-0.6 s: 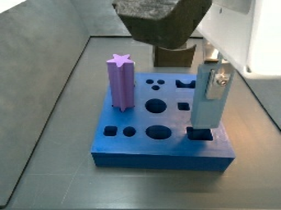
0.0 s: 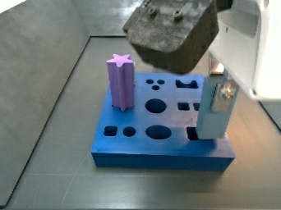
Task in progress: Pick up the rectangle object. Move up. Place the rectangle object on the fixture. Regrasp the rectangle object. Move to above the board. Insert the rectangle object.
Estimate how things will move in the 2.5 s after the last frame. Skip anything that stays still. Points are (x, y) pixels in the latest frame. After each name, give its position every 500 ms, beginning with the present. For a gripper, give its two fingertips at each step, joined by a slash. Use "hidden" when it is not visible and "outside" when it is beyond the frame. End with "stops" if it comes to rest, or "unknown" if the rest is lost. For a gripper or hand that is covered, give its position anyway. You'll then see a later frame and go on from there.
light blue rectangular block: (217, 107) (212, 109) (206, 111) (202, 112) (199, 113) (200, 113)
blue board with holes: (162, 119) (162, 119) (162, 119) (161, 114) (161, 108) (162, 107)
purple star peg: (122, 88) (122, 88) (122, 88) (122, 84) (122, 79) (124, 78)
gripper: (221, 109)/(212, 96) (217, 105)/(209, 91) (209, 114)/(202, 99) (205, 129)/(199, 113) (201, 121)/(198, 106) (200, 123)/(197, 109)

